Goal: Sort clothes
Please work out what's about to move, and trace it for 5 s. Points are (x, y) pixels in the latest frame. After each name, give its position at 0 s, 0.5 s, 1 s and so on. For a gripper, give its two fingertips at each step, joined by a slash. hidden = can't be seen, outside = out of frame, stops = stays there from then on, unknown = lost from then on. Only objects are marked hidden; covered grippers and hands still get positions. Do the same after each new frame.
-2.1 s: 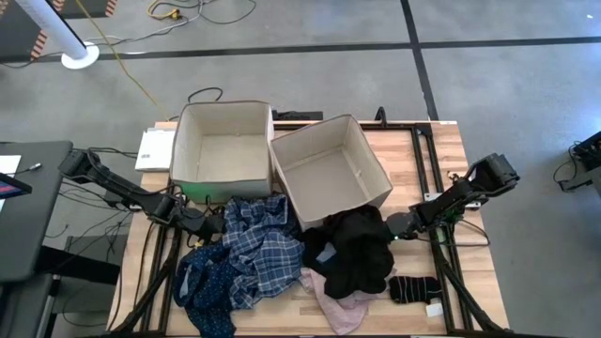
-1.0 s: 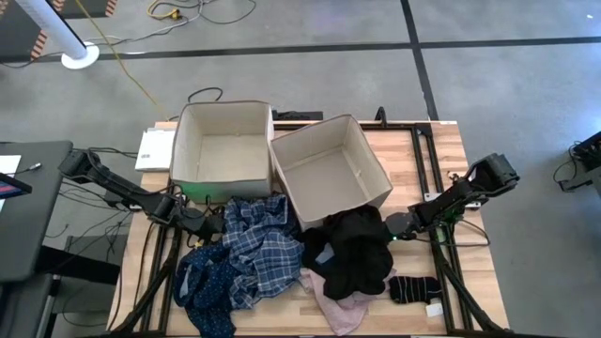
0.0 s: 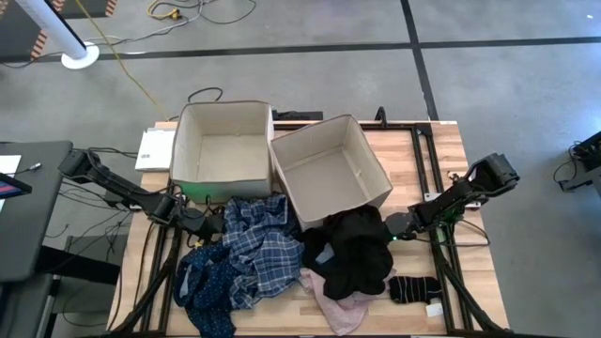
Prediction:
navy dotted shirt: (207, 287) (208, 285) (213, 274) (211, 275) (208, 284) (207, 289) (207, 289) (208, 290) (209, 290) (210, 288) (212, 285)
robot's left gripper: (235, 237)/(231, 249) (237, 237)/(233, 249) (248, 214)/(247, 227) (242, 240)/(237, 251) (230, 257)/(223, 267) (227, 265)/(219, 274) (234, 258)/(224, 269) (232, 259)/(224, 268) (228, 265)/(227, 265) (234, 247)/(223, 262) (235, 218)/(230, 236)
robot's right gripper: (355, 251)/(354, 245) (355, 251)/(354, 245) (355, 251)/(354, 245) (355, 249)/(353, 244) (353, 245)/(352, 240) (353, 245)/(352, 239) (352, 244)/(351, 238) (352, 242)/(351, 236) (351, 239)/(350, 234) stops

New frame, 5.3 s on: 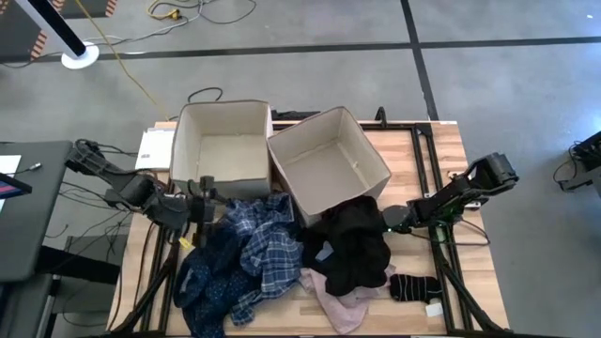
navy dotted shirt: (213, 283) (212, 284) (210, 287) (208, 288) (207, 287) (207, 286) (209, 285) (217, 277) (231, 261) (234, 252) (235, 246)
black garment: (350, 244) (350, 244) (350, 244) (350, 244) (350, 244) (350, 244) (350, 244) (350, 244) (350, 244) (348, 252) (344, 261)
robot's left gripper: (236, 203)/(233, 221) (236, 234)/(228, 252) (226, 260)/(217, 278) (226, 281)/(217, 306) (226, 285)/(219, 311) (233, 272)/(229, 294) (233, 279)/(231, 285) (231, 273)/(229, 279) (233, 259)/(231, 266) (225, 238)/(223, 245) (225, 238)/(223, 246)
robot's right gripper: (349, 233)/(349, 227) (349, 231)/(349, 226) (349, 231)/(349, 225) (349, 231)/(349, 225) (349, 231)/(349, 225) (349, 231)/(349, 225) (349, 231)/(349, 225) (349, 231)/(348, 225) (349, 231)/(348, 225) (344, 229)/(344, 224) (340, 245)/(338, 239)

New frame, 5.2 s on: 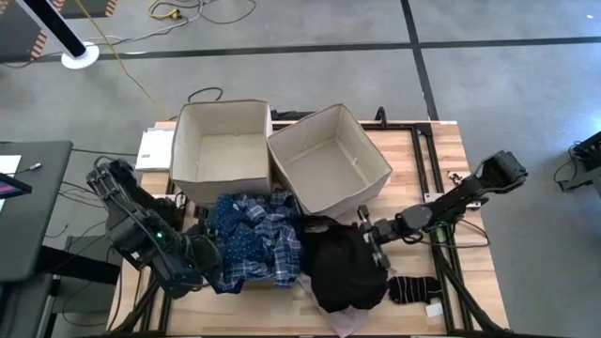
navy dotted shirt: (235, 244) (236, 243) (239, 236) (241, 230) (242, 228) (245, 223) (250, 217) stops
blue plaid shirt: (271, 239) (272, 238) (271, 235) (270, 232) (271, 231) (275, 230) (280, 230) (280, 231) (279, 231) (281, 236) (284, 247)
black garment: (343, 265) (333, 268) (324, 270) (316, 272) (316, 273) (324, 274) (337, 276) (339, 277) (338, 278) (341, 278) (349, 281)
pink garment: (345, 295) (347, 295) (349, 294) (350, 293) (352, 293) (359, 294) (371, 295) (373, 295) (373, 295) (375, 296) (383, 296)
black striped sock: (413, 290) (413, 290) (413, 290) (414, 290) (415, 290) (418, 290) (420, 291) (421, 290) (421, 290) (422, 290) (427, 290)
robot's left gripper: (227, 240)/(225, 247) (235, 239)/(233, 246) (242, 225)/(240, 232) (245, 221)/(243, 228) (244, 220)/(243, 227) (243, 214)/(241, 222) (241, 208)/(239, 215) stops
robot's right gripper: (346, 251)/(343, 244) (332, 273)/(327, 261) (292, 286)/(285, 262) (264, 260)/(265, 239) (263, 252)/(263, 251) (286, 258)/(286, 258) (293, 274)/(291, 262) (273, 278)/(272, 256) (271, 245)/(271, 243) (299, 254)/(299, 254) (308, 263)/(308, 261)

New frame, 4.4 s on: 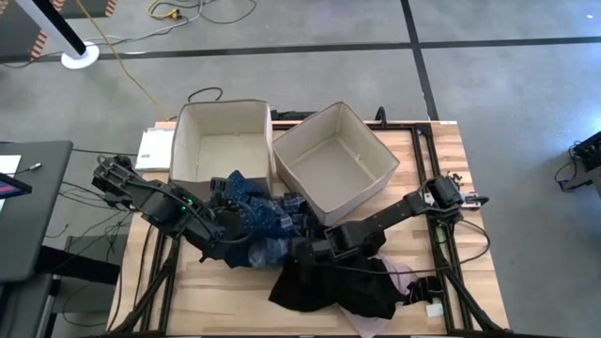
navy dotted shirt: (248, 217) (246, 216) (246, 213) (247, 201) (239, 175) (229, 161) (219, 146) (222, 150) (225, 155) stops
blue plaid shirt: (280, 234) (284, 244) (284, 255) (282, 257) stops
black garment: (339, 278) (348, 281) (352, 284) stops
pink garment: (374, 296) (382, 296) (388, 297) stops
robot's left gripper: (240, 210)/(239, 217) (240, 208)/(239, 216) (243, 201)/(242, 208) (245, 188)/(245, 194) (233, 150)/(235, 157) (204, 108)/(207, 114) (203, 117)/(206, 123) (220, 135)/(221, 140) (230, 145)/(231, 150) (229, 150)/(232, 160) (226, 140)/(231, 152)
robot's right gripper: (295, 252)/(295, 252) (308, 259)/(308, 259) (306, 281)/(303, 270) (302, 270)/(299, 250) stops

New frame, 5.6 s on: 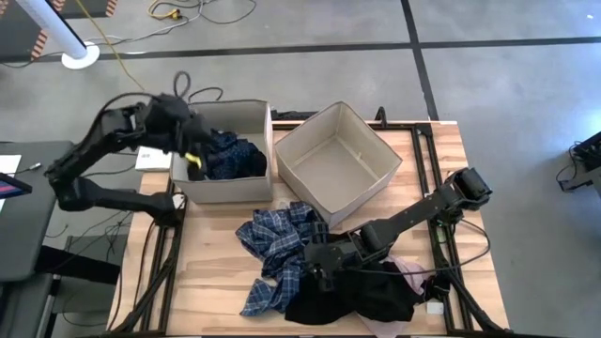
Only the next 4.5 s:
blue plaid shirt: (279, 254) (279, 254) (280, 254) (280, 255) (280, 255) (281, 255) (280, 255) (281, 251) (283, 244) (285, 243)
robot's left gripper: (221, 146)/(224, 162) (247, 208)/(242, 225) (263, 222)/(259, 239) (272, 239)/(264, 258) (277, 253)/(268, 271) (277, 260)/(267, 278) (277, 260)/(266, 278) (261, 242)/(253, 262) (274, 237)/(269, 258) (287, 240)/(280, 263)
robot's right gripper: (304, 270)/(302, 252) (308, 284)/(302, 266) (308, 287)/(303, 269) (297, 273)/(293, 257) (287, 269)/(285, 254) (284, 265)/(282, 249) (283, 260)/(282, 253) (281, 253)/(281, 252) (287, 232)/(287, 231) (286, 220)/(286, 219)

